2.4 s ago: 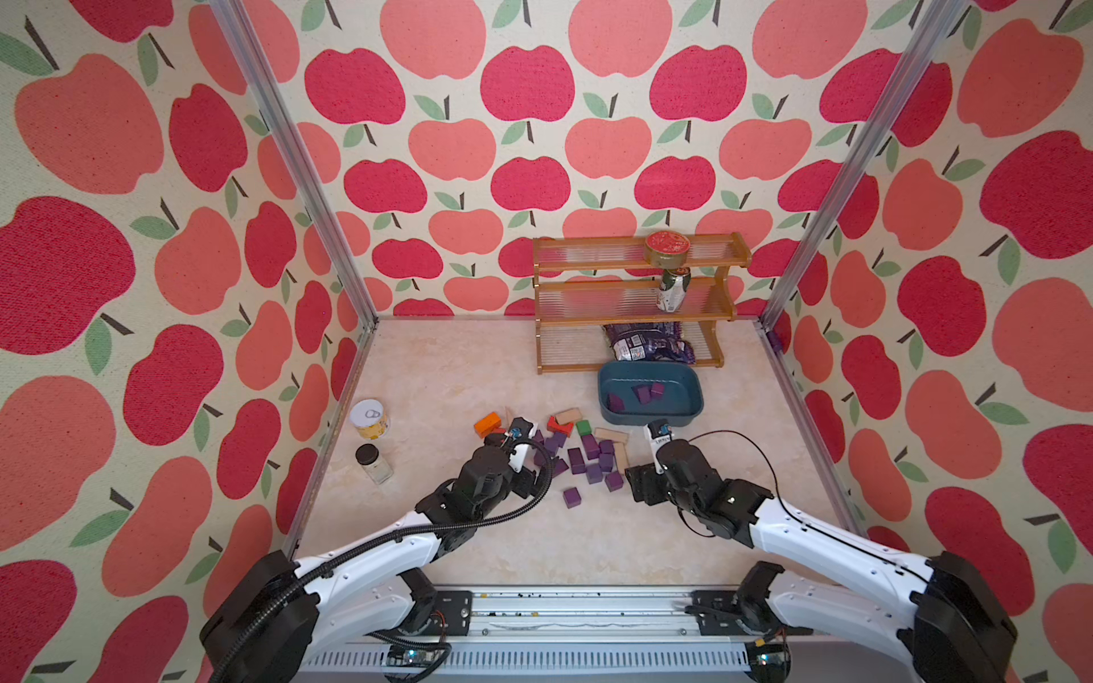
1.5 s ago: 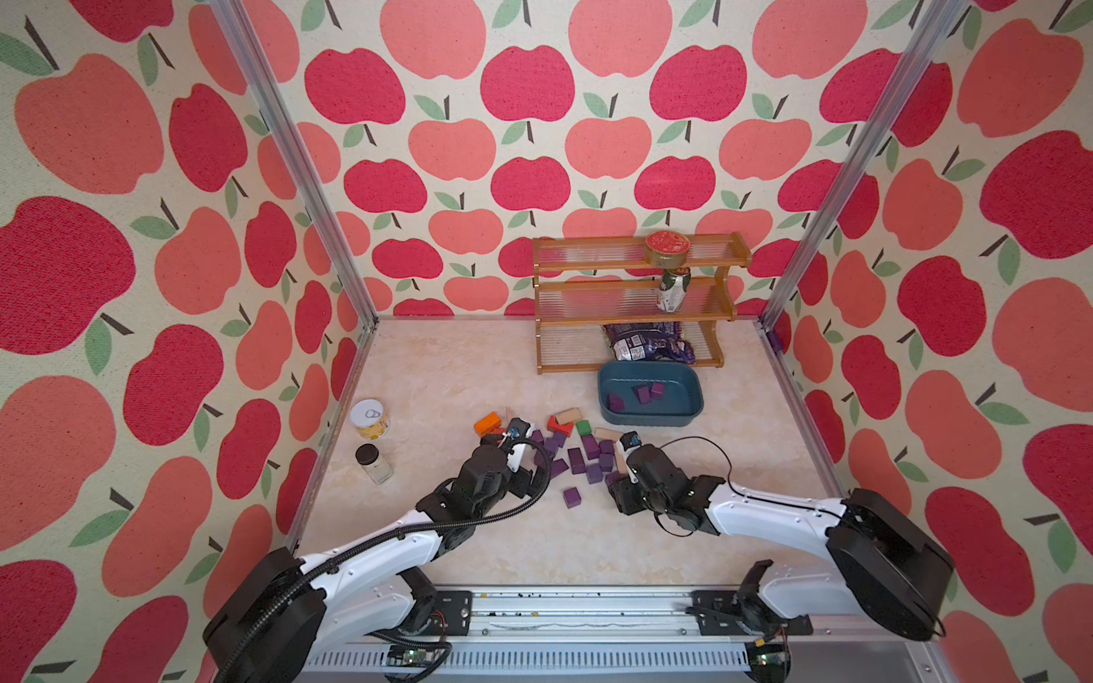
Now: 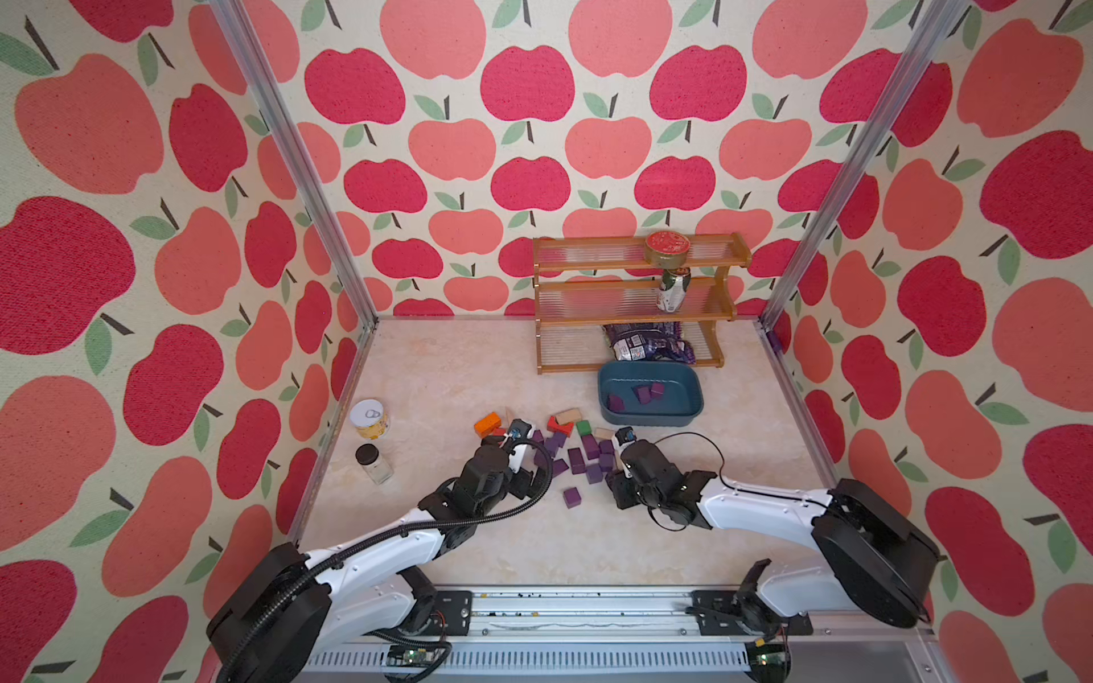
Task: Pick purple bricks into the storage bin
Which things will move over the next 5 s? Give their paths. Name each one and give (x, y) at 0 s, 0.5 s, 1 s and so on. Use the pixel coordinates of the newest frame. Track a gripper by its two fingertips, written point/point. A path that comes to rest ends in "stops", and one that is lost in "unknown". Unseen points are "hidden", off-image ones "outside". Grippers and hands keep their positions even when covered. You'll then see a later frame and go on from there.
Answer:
purple cube brick: (613, 482) (615, 480) (618, 478) (621, 473) (625, 465) (627, 458) hidden hidden hidden hidden (626, 384)
robot's right gripper: (608, 482)/(621, 478) (610, 481)/(623, 477) (614, 479)/(627, 476) (617, 474)/(629, 470) (620, 470)/(633, 467) (624, 450)/(637, 447) (631, 413)/(644, 412) (643, 386)/(655, 387) (643, 384)/(655, 385) (638, 376)/(650, 378) (628, 374)/(659, 380)

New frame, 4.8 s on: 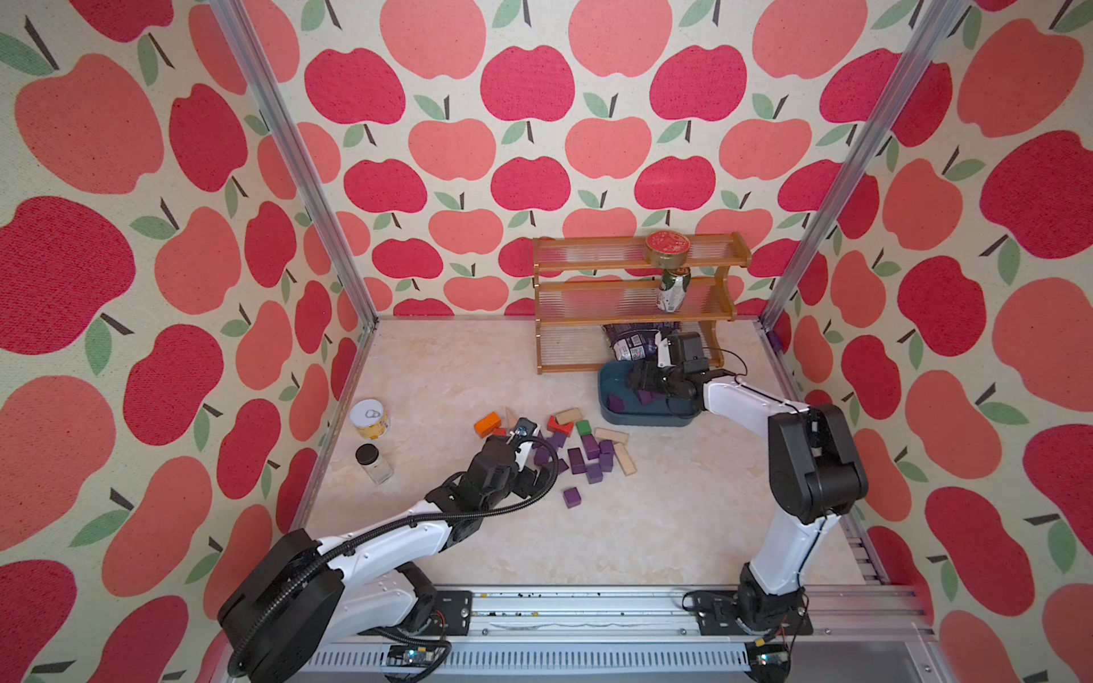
robot's left gripper: (514, 440)/(552, 462) (511, 434)/(551, 456) (499, 430)/(540, 448) (496, 437)/(537, 455) (494, 434)/(537, 450) (497, 447)/(541, 463) (519, 471)/(559, 493) (542, 484)/(573, 509) (558, 484)/(582, 503) (561, 485)/(579, 500) (559, 481)/(570, 490)
robot's right gripper: (629, 373)/(657, 378) (625, 384)/(659, 386) (633, 410)/(674, 400) (650, 430)/(692, 414) (646, 442)/(686, 424) (644, 449)/(683, 432) (639, 450)/(677, 433) (629, 456)/(663, 435) stops

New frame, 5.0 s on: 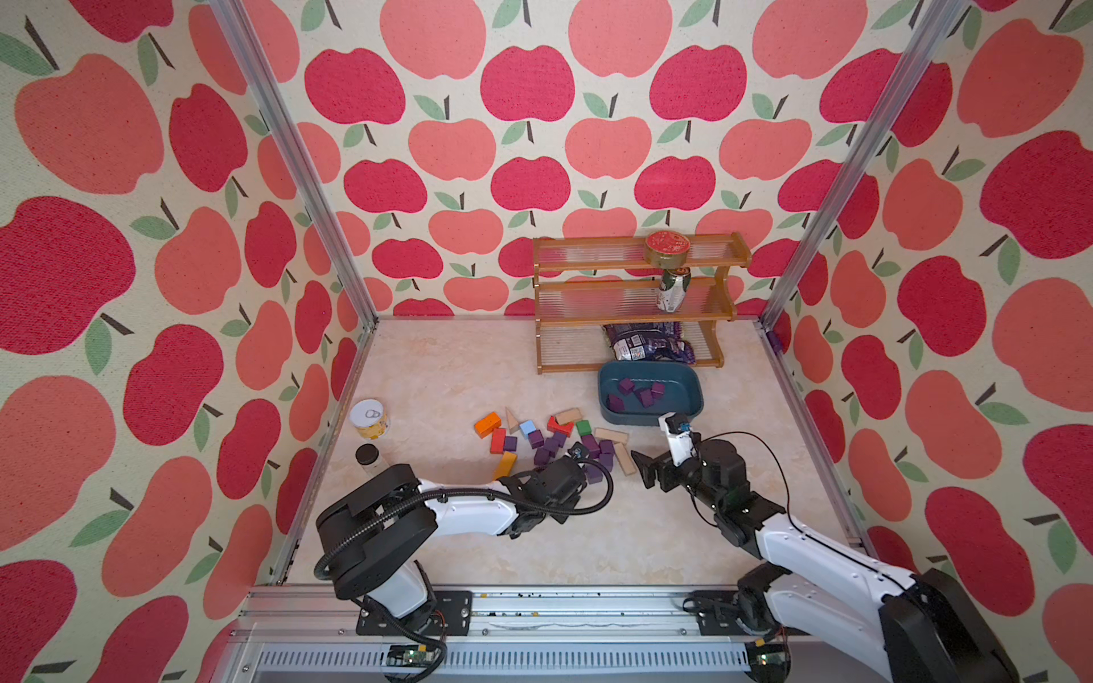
robot's left gripper: (559, 481)/(570, 490) (557, 475)/(568, 483) (569, 457)/(580, 465) (595, 427)/(606, 435) (606, 408)/(617, 416) (615, 390)/(626, 398) (618, 388)/(628, 395) (615, 382)/(633, 395) (605, 379)/(631, 398) (589, 369)/(630, 396) (542, 392)/(584, 417)

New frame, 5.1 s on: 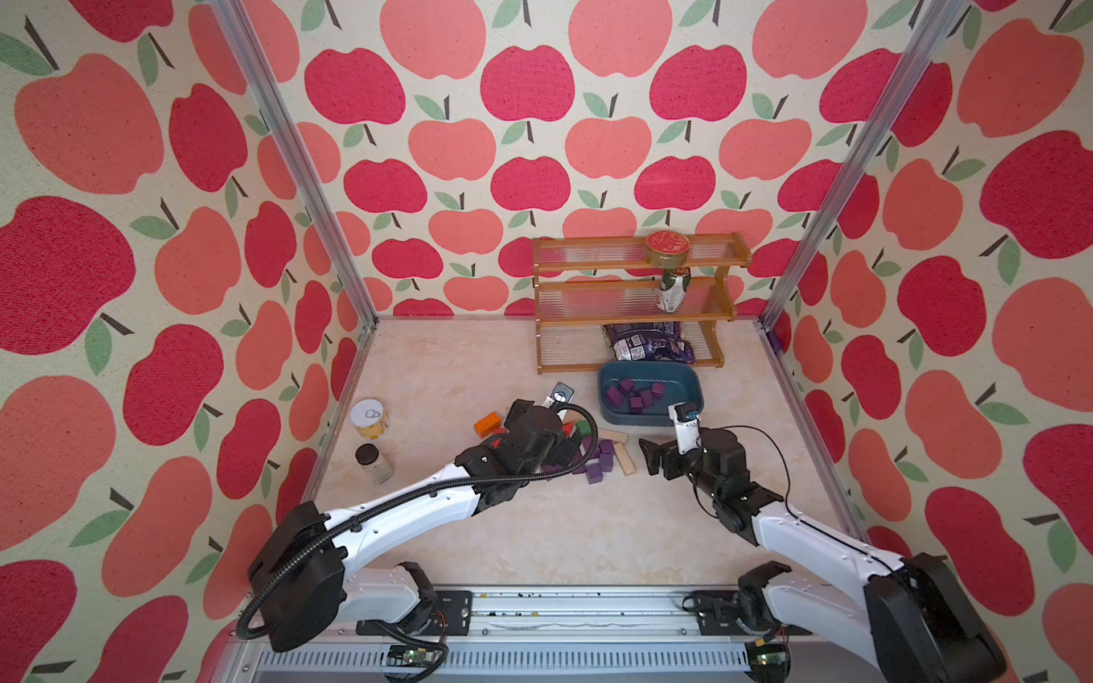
robot's left gripper: (534, 404)/(575, 429) (510, 422)/(550, 444) (481, 432)/(523, 449) stops
robot's right gripper: (640, 441)/(678, 429) (630, 453)/(665, 437) (623, 459)/(652, 441) (616, 469)/(637, 451) (606, 479)/(624, 461) (591, 481)/(606, 464) (590, 479)/(603, 465) (588, 480)/(599, 467) stops

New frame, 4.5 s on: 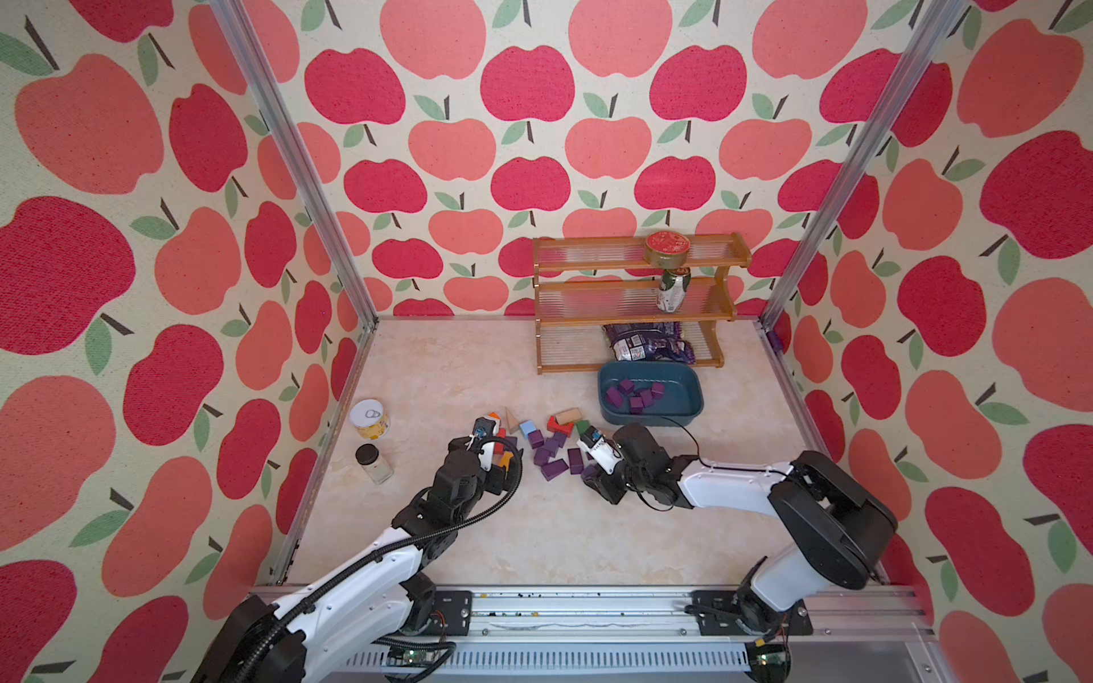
purple cube brick: (593, 473) (591, 471) (593, 469) (596, 467) (603, 460) hidden hidden hidden hidden hidden (644, 384)
robot's right gripper: (585, 482)/(594, 470) (583, 480)/(592, 470) (584, 478)/(592, 469) (586, 470)/(595, 461) (593, 466)/(603, 457) (603, 437)/(613, 428) (630, 388)/(643, 384) (629, 370)/(649, 365) (632, 378)/(658, 373) (630, 415)/(660, 406) (634, 439)/(672, 424)

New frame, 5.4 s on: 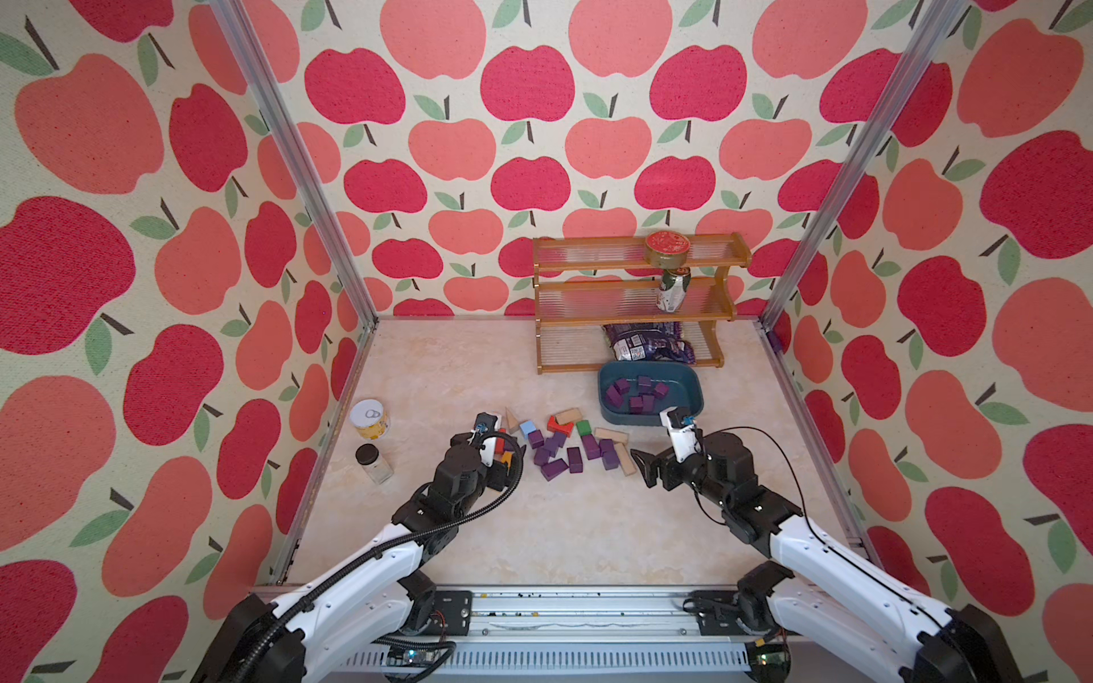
robot's right gripper: (631, 452)/(666, 433) (624, 458)/(650, 443) (620, 462)/(642, 450) (611, 467)/(632, 457) (604, 464)/(623, 455) (603, 464)/(620, 455) (602, 464)/(619, 456) (603, 460)/(615, 454) (607, 460)/(618, 454) (612, 453)/(623, 447) (625, 430)/(637, 425)

